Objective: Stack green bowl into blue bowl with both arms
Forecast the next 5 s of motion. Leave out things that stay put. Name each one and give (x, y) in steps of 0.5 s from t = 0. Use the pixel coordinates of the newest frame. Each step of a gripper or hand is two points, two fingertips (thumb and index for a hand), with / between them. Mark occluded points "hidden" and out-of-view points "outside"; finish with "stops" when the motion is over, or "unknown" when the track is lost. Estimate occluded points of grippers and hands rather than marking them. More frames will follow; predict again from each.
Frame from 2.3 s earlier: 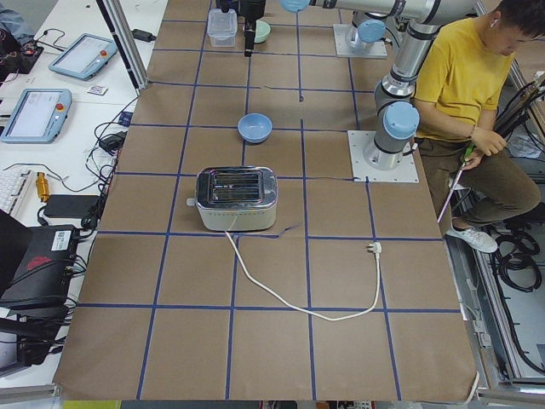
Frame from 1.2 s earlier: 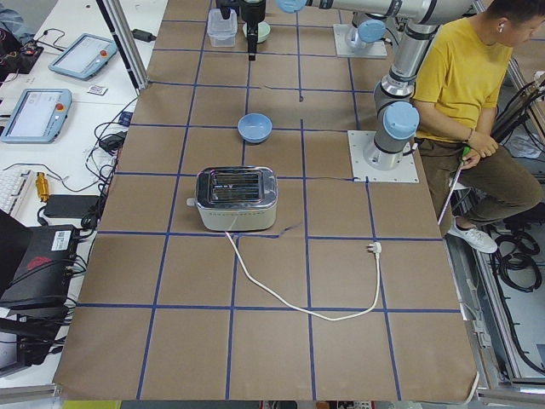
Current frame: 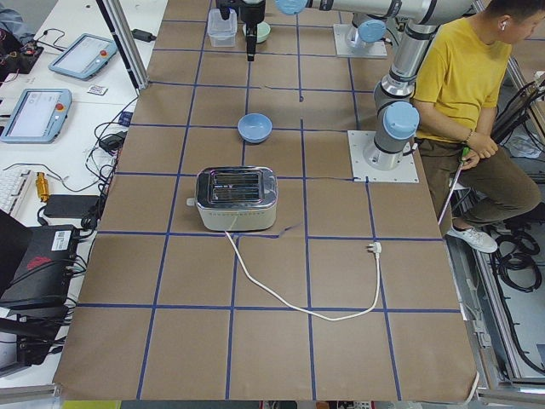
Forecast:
blue bowl: (255, 128) (255, 128) (255, 128) (255, 128) (255, 128) (255, 128) (255, 128) (255, 128) (255, 118) (255, 100) (256, 81)
right gripper: (250, 61)/(250, 58) (252, 65)/(252, 62) (251, 68)/(251, 64) (250, 70)/(250, 67) (250, 81)/(250, 78) (250, 117)/(250, 113) (250, 136)/(251, 131) (250, 139)/(251, 135) (251, 131)/(252, 127) (253, 112)/(254, 108) (256, 93)/(256, 89)
left gripper: outside outside outside outside outside (255, 3)/(252, 2) (253, 11)/(250, 10) (250, 27)/(247, 25) (248, 35)/(245, 33) stops

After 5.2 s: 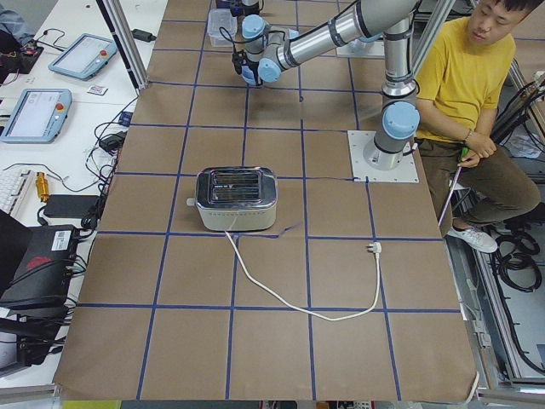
green bowl: hidden hidden (249, 14) (250, 22) (252, 31) (254, 43) (257, 59) (257, 64) (258, 69) (259, 75) (259, 77)
right gripper: (256, 85)/(256, 82) (257, 87)/(257, 83) (258, 89)/(257, 84) (254, 81)/(254, 77) (251, 74)/(251, 70) (250, 71)/(250, 67) (251, 70)/(251, 66) (251, 71)/(251, 67) (249, 71)/(249, 67) (246, 71)/(246, 67) (244, 70)/(244, 66)
left gripper: (248, 34)/(245, 33) (245, 26)/(242, 25) (242, 18)/(239, 16) (242, 25)/(239, 24) (242, 33)/(239, 32) (243, 47)/(241, 47) (245, 65)/(243, 65) (246, 67)/(243, 67) (246, 70)/(242, 69) (245, 73)/(240, 70) (237, 53)/(232, 48)
hand on the left: (490, 142)/(495, 151) (490, 142)/(494, 151) (490, 142)/(494, 151) (489, 140)/(493, 149) (489, 138)/(492, 147) (489, 138)/(491, 147) (489, 139)/(491, 147) (471, 146)/(473, 156) (460, 147)/(459, 159) (456, 144)/(454, 155) (460, 142)/(459, 154)
hand on the right: (462, 158)/(458, 165) (462, 158)/(458, 165) (462, 158)/(458, 165) (466, 159)/(461, 166) (469, 159)/(463, 167) (470, 160)/(465, 171) (469, 161)/(466, 177) (469, 158)/(466, 172) (464, 156)/(460, 169) (455, 154)/(450, 167) (458, 155)/(452, 166)

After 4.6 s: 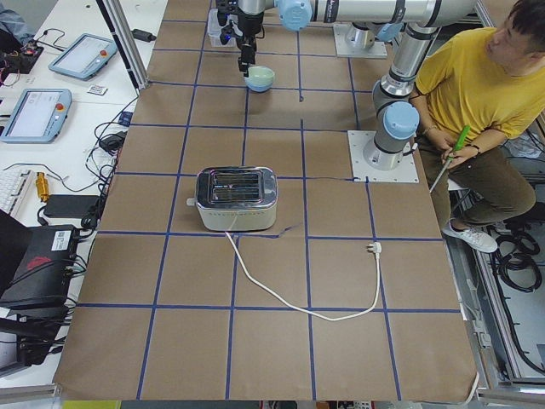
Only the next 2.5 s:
left gripper: (245, 73)/(240, 71) (237, 53)/(232, 48) outside outside outside outside
hand on the left: (455, 143)/(452, 154) (462, 139)/(461, 151) (467, 128)/(469, 140) (471, 121)/(474, 132) stops
hand on the right: (452, 153)/(447, 167) (461, 154)/(455, 164) (471, 146)/(470, 158) (478, 140)/(479, 152) (480, 135)/(478, 148) (481, 130)/(478, 143)

